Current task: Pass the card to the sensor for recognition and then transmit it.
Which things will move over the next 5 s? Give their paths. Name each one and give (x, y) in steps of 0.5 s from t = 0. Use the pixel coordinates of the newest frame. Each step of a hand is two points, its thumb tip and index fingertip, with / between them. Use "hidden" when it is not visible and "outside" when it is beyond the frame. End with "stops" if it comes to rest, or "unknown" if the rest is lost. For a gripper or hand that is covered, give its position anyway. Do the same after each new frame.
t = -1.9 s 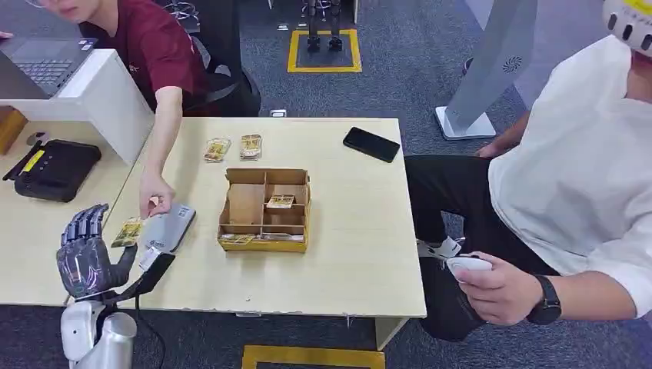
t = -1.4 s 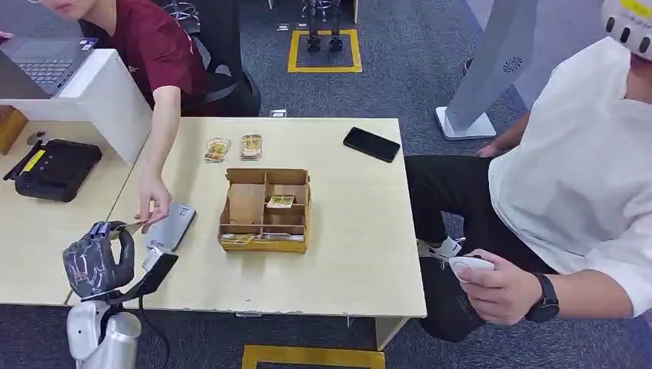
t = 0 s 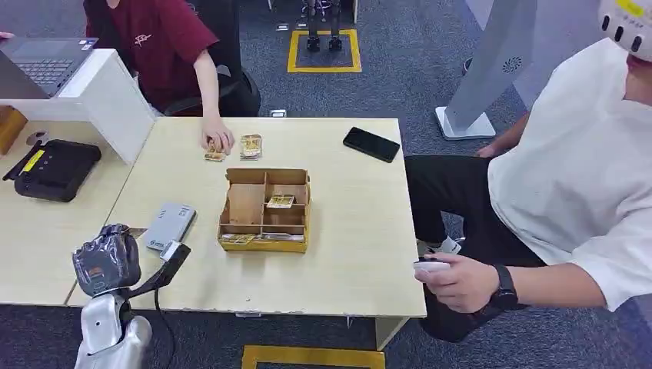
yellow printed card: (130, 233) (149, 228) (157, 221) (147, 210) (154, 221) (158, 227) (155, 230) (145, 232) (145, 233) (157, 226) (171, 216)
small stack of yellow cards: (216, 150) (217, 150) (216, 152) (217, 159) (214, 162) (209, 165) (193, 169) (179, 168) stops
robot hand: (130, 235)/(123, 227) (142, 231)/(136, 223) (147, 224)/(140, 218) (136, 214)/(129, 210) (144, 223)/(136, 218) (148, 228)/(138, 221) (145, 230)/(134, 223) (140, 233)/(129, 225) (142, 234)/(131, 227) (150, 228)/(139, 222) (159, 219)/(149, 215)
right hand of person in maroon (as seen): (205, 146)/(217, 151) (205, 148)/(223, 151) (205, 150)/(225, 154) (203, 157)/(224, 161) (202, 159)/(222, 164) (201, 160)/(216, 166) (191, 162)/(197, 170) (178, 158)/(182, 168) (180, 148)/(187, 155) (179, 144)/(186, 154) (176, 143)/(183, 156)
right hand of operator in white (as seen, with watch): (428, 256)/(415, 274) (435, 244)/(418, 265) (433, 233)/(412, 257) (419, 234)/(397, 258) (409, 235)/(389, 260) (402, 233)/(384, 258) (394, 232)/(378, 258) (391, 233)/(376, 259) (392, 232)/(376, 256) (408, 203)/(385, 226) (428, 168)/(397, 188)

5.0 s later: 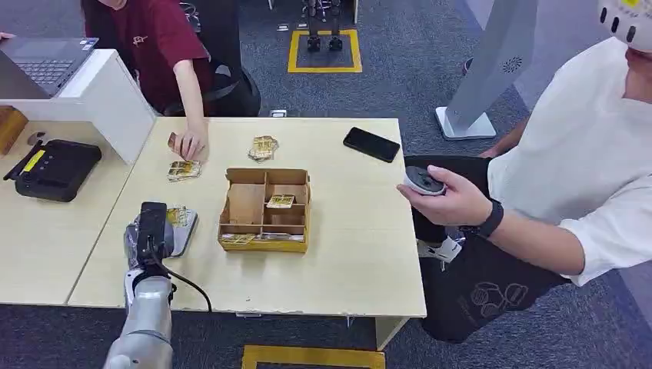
yellow printed card: (171, 216) (139, 170) (114, 137) (115, 136) (171, 136) (189, 162) stops
robot hand: (159, 219)/(149, 215) (129, 178)/(116, 173) (104, 145)/(84, 140) (110, 144)/(89, 138) (154, 154)/(85, 126) (225, 210)/(186, 148) (287, 301)/(280, 243) (273, 291)/(271, 239) (242, 273)/(232, 222) (226, 272)/(213, 222) (235, 274)/(221, 225)
right hand of person in maroon (as seen): (176, 143)/(183, 156) (163, 137)/(182, 155) (149, 125)/(177, 147) (138, 130)/(142, 138) (183, 128)/(191, 138) (186, 152)/(196, 163) (177, 155)/(192, 166) stops
right hand of operator in white (as seen, with watch): (428, 168)/(397, 188) (402, 147)/(376, 165) (374, 138)/(354, 156) (376, 150)/(354, 169) (476, 138)/(440, 138) (581, 136)/(545, 134) (530, 180)/(505, 179) (494, 210)/(469, 217) (475, 223)/(448, 233) (474, 220)/(446, 230) (476, 211)/(448, 219)

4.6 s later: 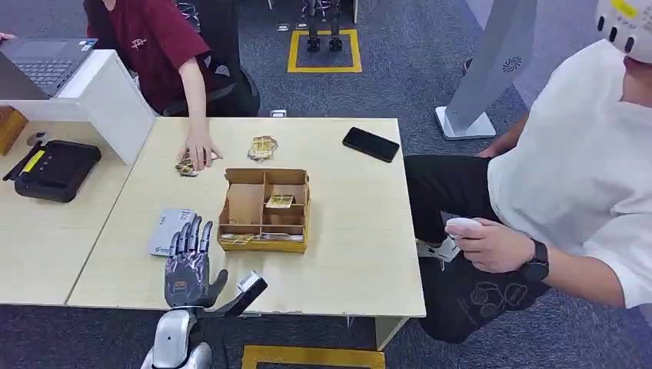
robot hand: (224, 272)/(210, 223) (237, 272)/(222, 223) (243, 264)/(225, 214) (236, 262)/(218, 213) (232, 263)/(216, 214) (235, 264)/(221, 216) (238, 264)/(226, 217) (232, 263)/(221, 215) (234, 264)/(223, 217) (236, 266)/(228, 220) (238, 268)/(231, 221)
right hand of operator in white (as seen, with watch): (475, 219)/(446, 228) (473, 211)/(446, 219) (459, 213)/(434, 221) (452, 215)/(431, 225) (456, 211)/(434, 217) (454, 211)/(432, 215) (448, 215)/(425, 218) (446, 216)/(422, 218) (444, 217)/(420, 220) stops

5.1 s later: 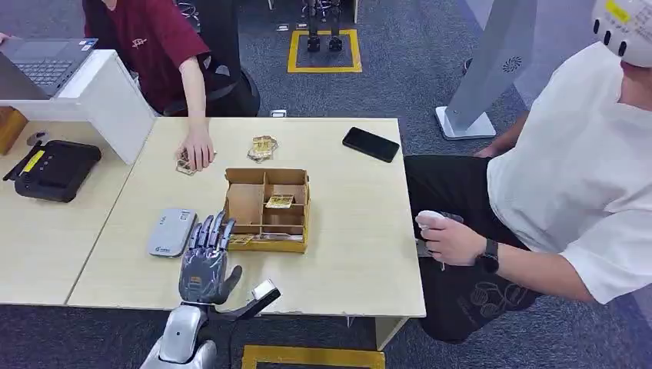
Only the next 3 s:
yellow printed card: (238, 239) (238, 239) (236, 239) (230, 239) (220, 225) (203, 201) hidden
robot hand: (238, 268)/(231, 221) (244, 262)/(242, 236) (242, 250)/(241, 243) (240, 246)/(238, 239) (236, 232)/(231, 224) (211, 198)/(207, 189) (189, 162)/(185, 153)
right hand of person in maroon (as seen): (177, 156)/(192, 168) (178, 156)/(193, 168) (179, 156)/(193, 168) (179, 157)/(193, 168) (177, 156)/(190, 167) (170, 144)/(179, 156) (156, 118)/(172, 138)
left hand of person in maroon (as seen): (2, 42)/(9, 38) (85, 38)/(73, 33) (94, 39)/(85, 37) (95, 40)/(83, 40) (88, 38)/(75, 35) (64, 33)/(45, 14) outside
right hand of operator in white (as seen, with watch): (440, 216)/(417, 219) (443, 220)/(420, 225) (449, 213)/(426, 218) (456, 200)/(433, 203) (451, 186)/(428, 187) (418, 167)/(394, 171) (399, 166)/(375, 172)

